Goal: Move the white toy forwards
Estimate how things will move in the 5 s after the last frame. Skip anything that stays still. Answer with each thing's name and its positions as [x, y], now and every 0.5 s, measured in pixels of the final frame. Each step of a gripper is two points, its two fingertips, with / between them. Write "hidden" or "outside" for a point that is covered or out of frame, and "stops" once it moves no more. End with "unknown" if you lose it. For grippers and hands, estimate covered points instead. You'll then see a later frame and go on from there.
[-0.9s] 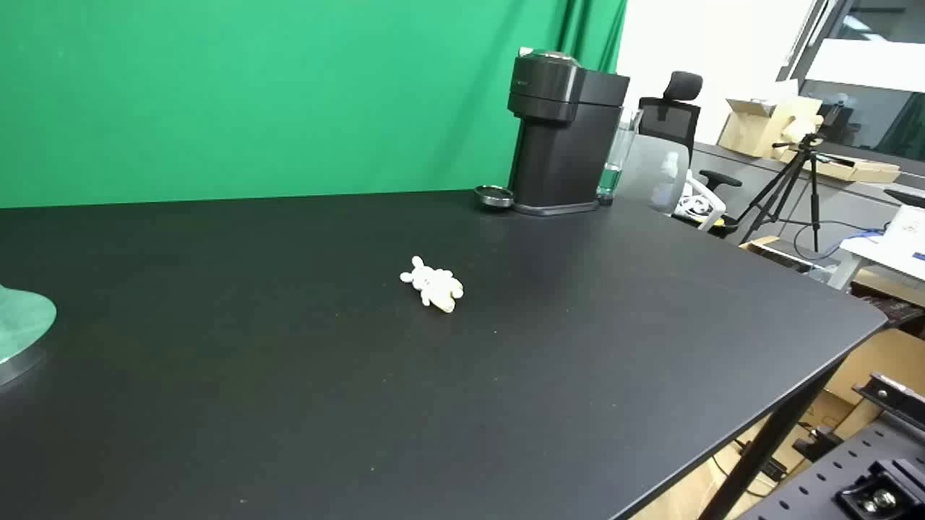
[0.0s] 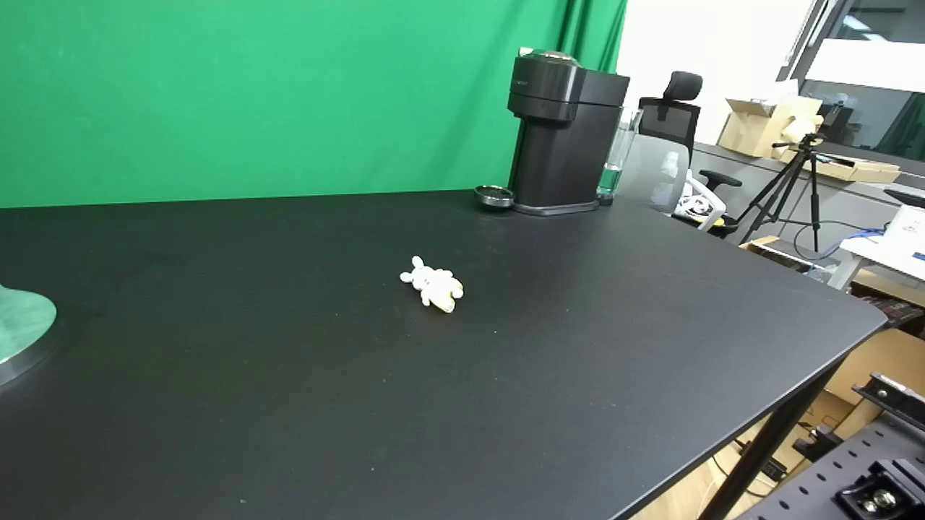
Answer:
white plush bunny toy: [435, 286] [435, 286] [435, 286] [435, 286] [435, 286] [435, 286] [436, 285] [451, 273] [496, 240] [549, 265] [587, 305]
gripper: outside [688, 14]/outside [581, 121]/[524, 123] [515, 200]/[465, 213] [486, 238]/[442, 254] [464, 259]/[421, 279] [444, 280]/[415, 293] [440, 274]/[421, 281] [492, 235]/[471, 239] [565, 260]/[543, 264] [592, 289]/[569, 293]

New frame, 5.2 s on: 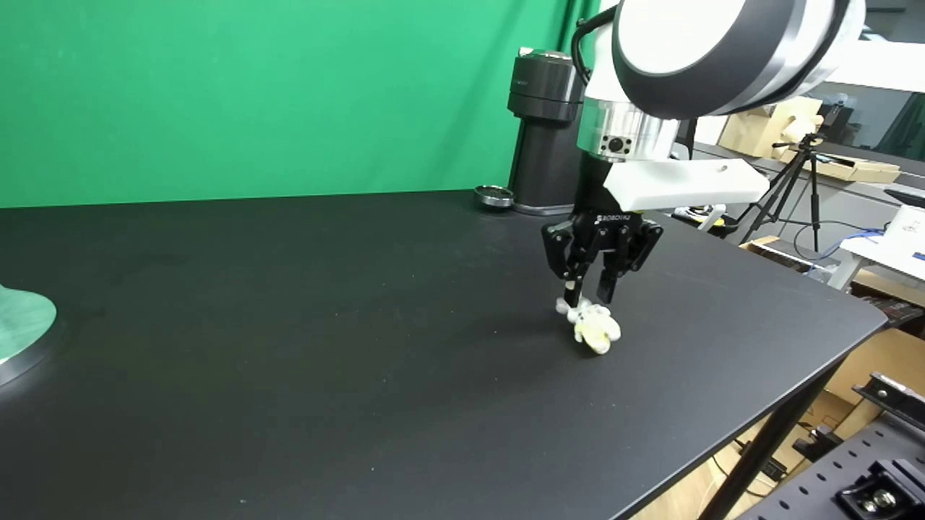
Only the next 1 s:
gripper: [602, 296]/[574, 301] [620, 287]/[561, 294] [601, 248]/[537, 253]

